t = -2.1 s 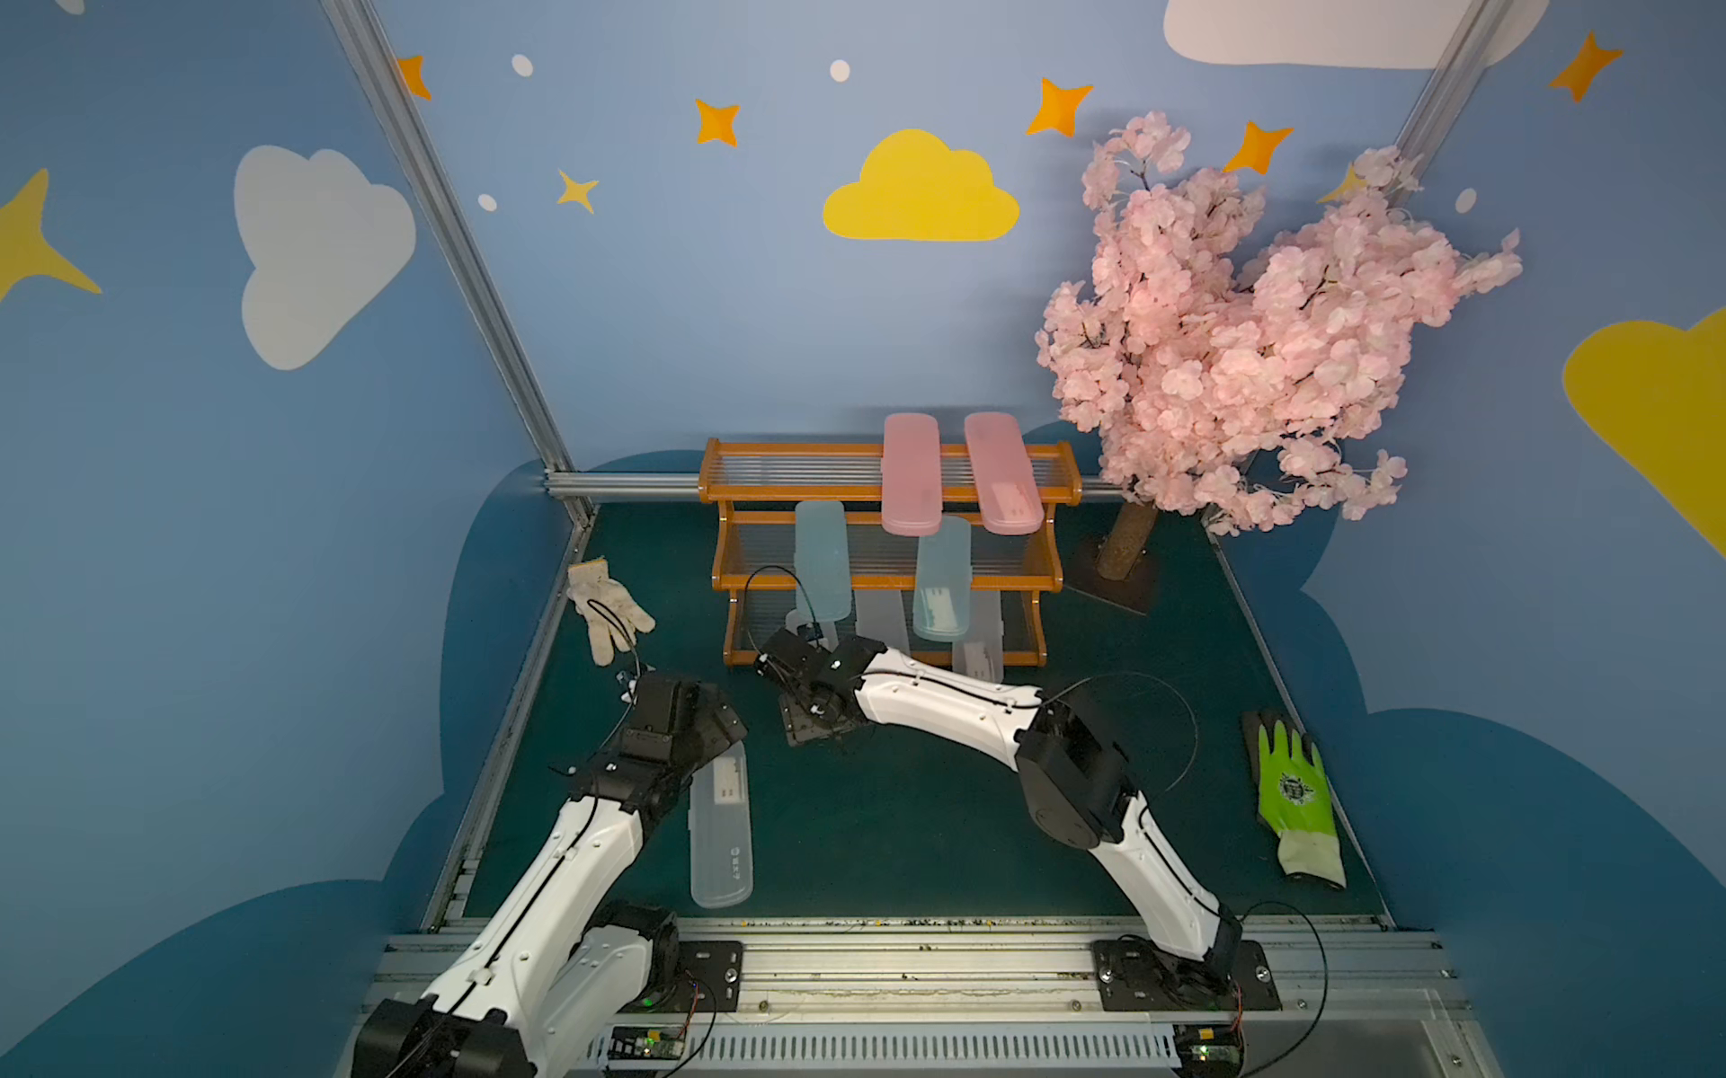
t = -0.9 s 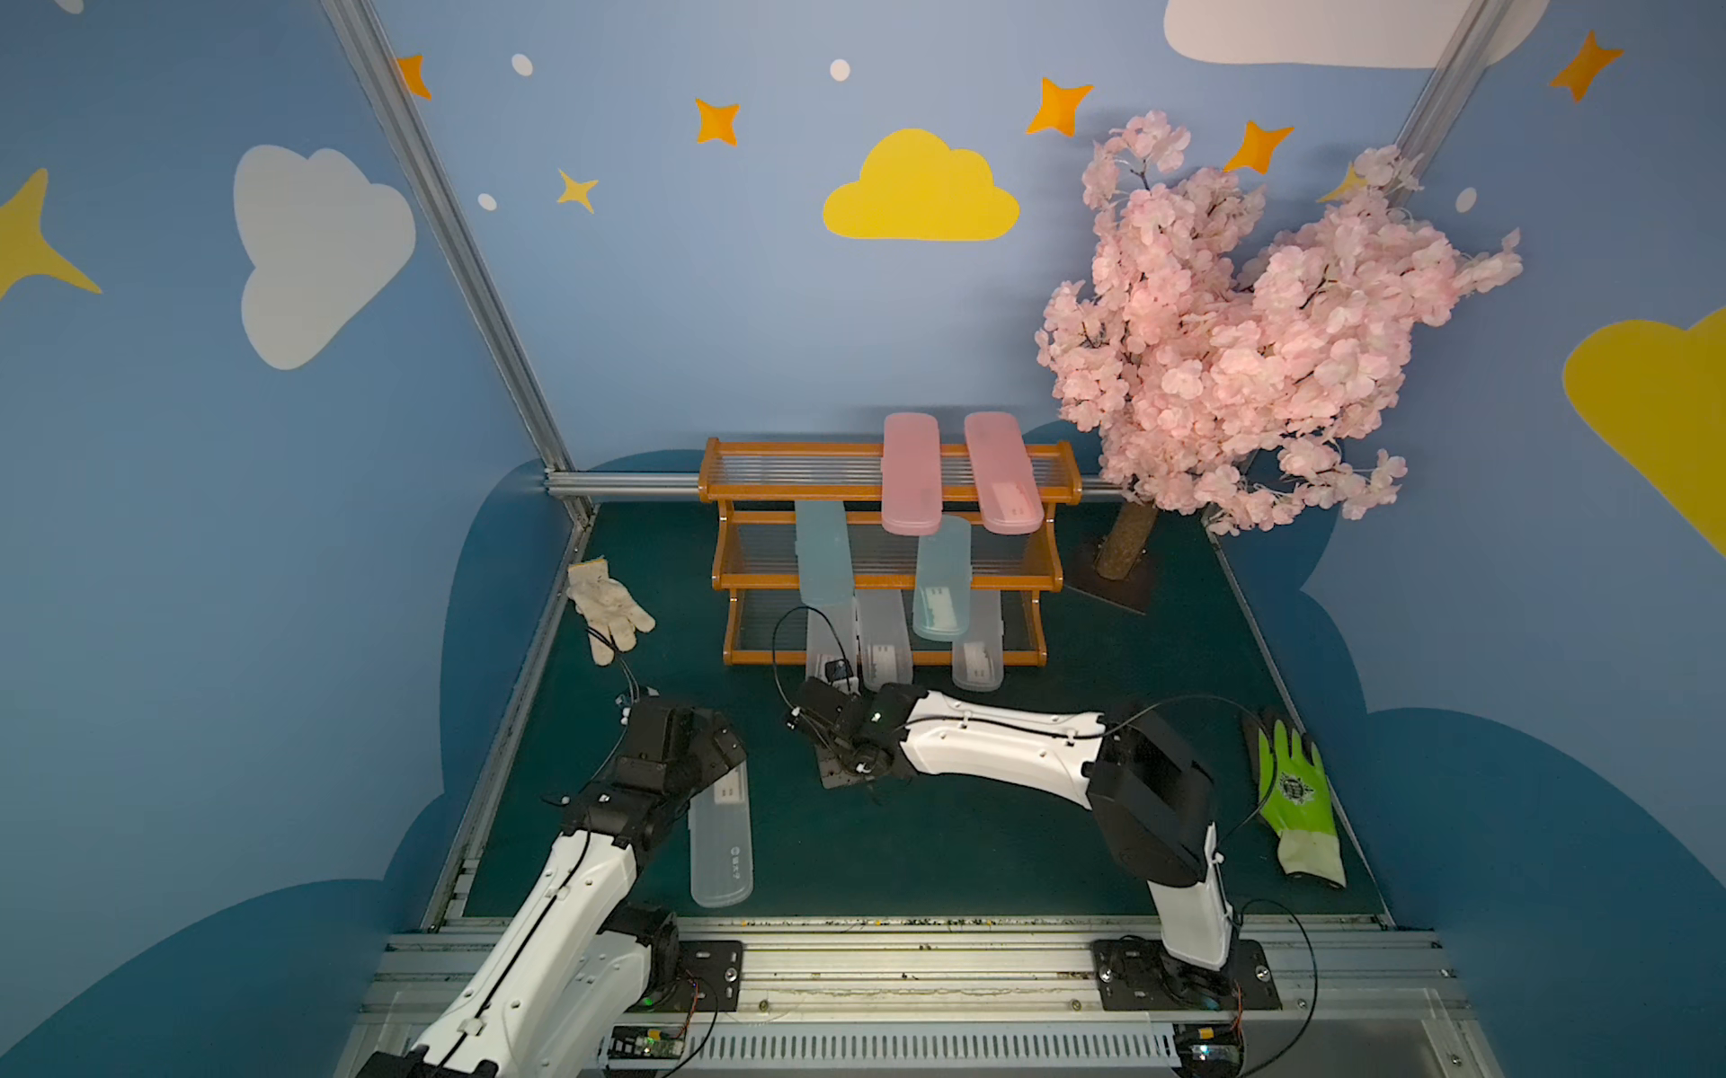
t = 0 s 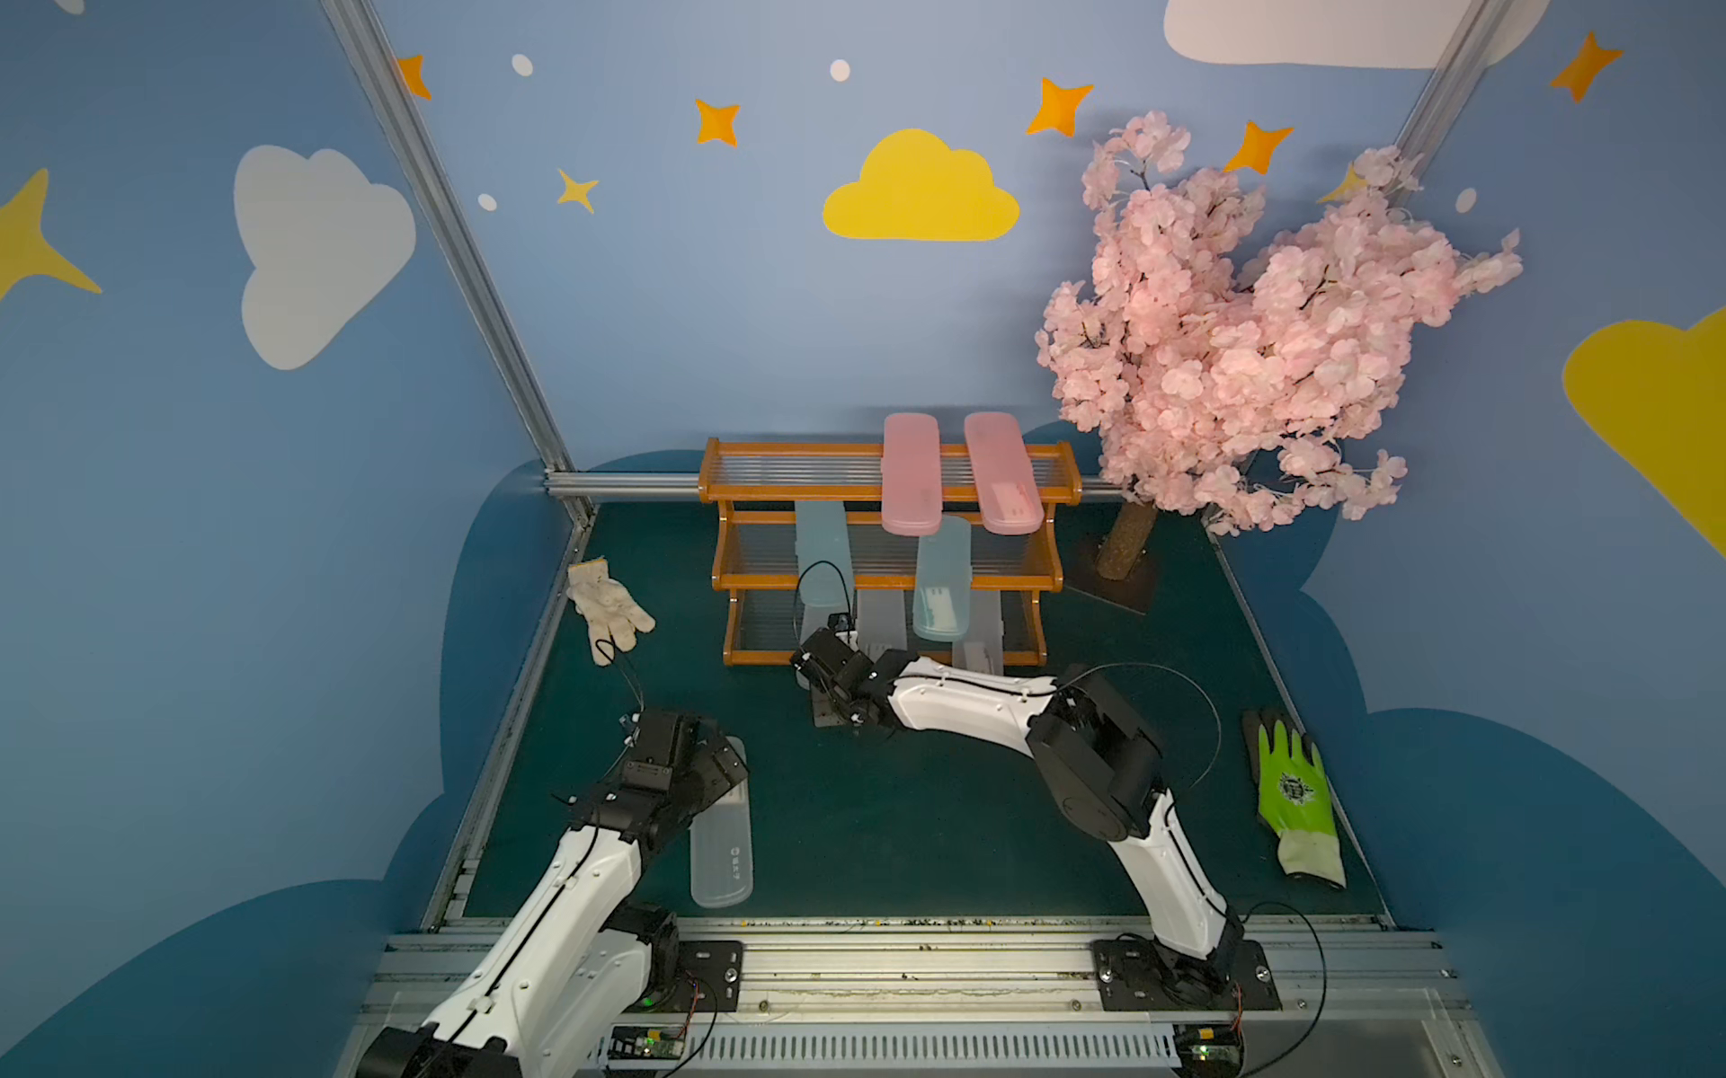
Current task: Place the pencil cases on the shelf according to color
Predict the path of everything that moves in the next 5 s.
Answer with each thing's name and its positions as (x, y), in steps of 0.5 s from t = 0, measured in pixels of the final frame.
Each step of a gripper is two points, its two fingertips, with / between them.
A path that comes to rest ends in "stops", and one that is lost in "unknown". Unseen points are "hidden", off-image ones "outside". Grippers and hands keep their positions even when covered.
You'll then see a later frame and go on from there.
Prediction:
clear frosted pencil case: (720, 822) (725, 822) (758, 795) (771, 784) (771, 784) (795, 778) (810, 774) (820, 768) (783, 710) (775, 680) (769, 656)
robot's left gripper: (679, 799)/(735, 756) (699, 828)/(755, 784) (736, 796)/(791, 754) (644, 746)/(692, 692) (616, 758)/(659, 699) (625, 759)/(667, 701) (622, 758)/(665, 700) (618, 755)/(662, 698) (615, 740)/(659, 683) (611, 715)/(655, 659) (626, 718)/(668, 663)
robot's right gripper: (830, 696)/(844, 694) (817, 737)/(846, 728) (852, 775)/(905, 759) (776, 819)/(840, 799) (739, 838)/(804, 813) (799, 847)/(861, 814) (811, 848)/(860, 819) (821, 837)/(867, 809) (776, 780)/(827, 755) (767, 740)/(816, 730) (754, 709)/(801, 709)

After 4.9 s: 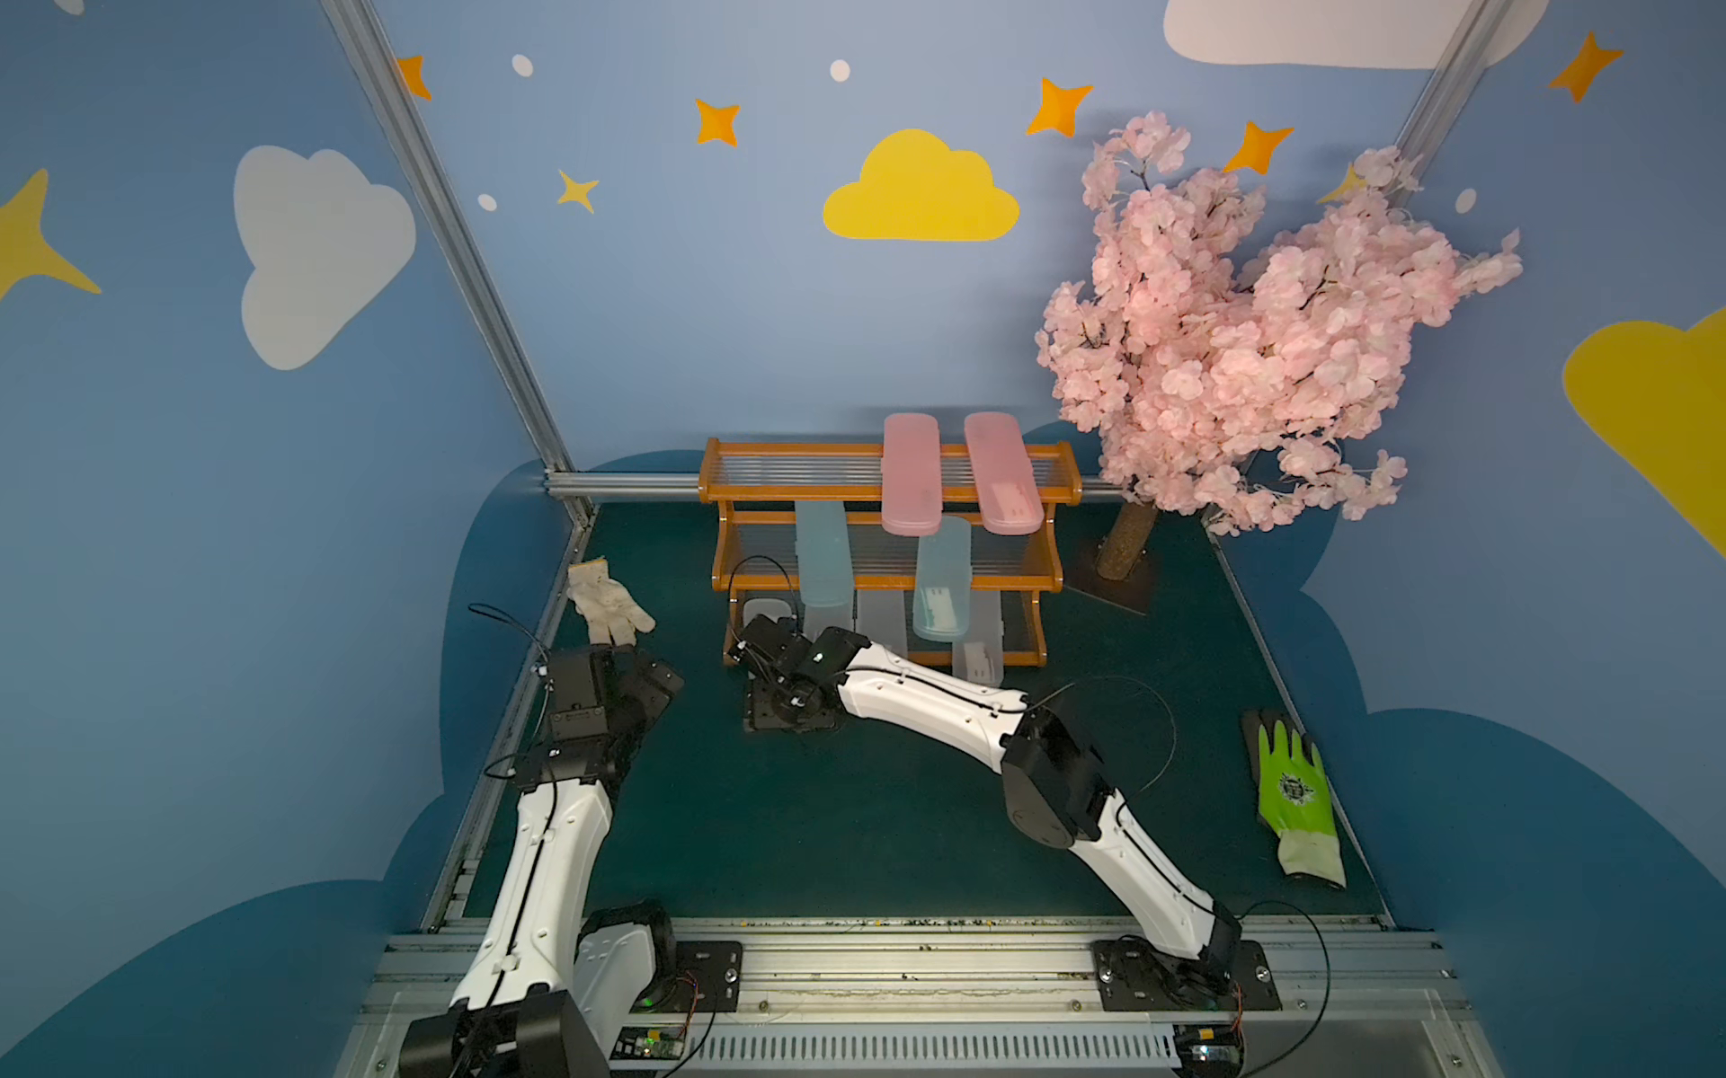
robot's left gripper: (624, 719)/(666, 664) (632, 717)/(673, 664) (633, 716)/(674, 663) (628, 712)/(671, 660) (627, 712)/(671, 660) (628, 710)/(676, 661) (626, 699)/(686, 662) (600, 694)/(666, 662) (612, 686)/(678, 665) (634, 663)/(699, 649) (659, 659)/(722, 653)
robot's right gripper: (753, 714)/(801, 713) (737, 688)/(793, 692) (750, 702)/(810, 701) (762, 732)/(773, 730) (738, 687)/(755, 684) (728, 714)/(788, 696) (880, 714)/(945, 692) (1060, 682)/(1136, 678) (1120, 664)/(1189, 670) (1110, 654)/(1174, 659) (1098, 654)/(1161, 655)

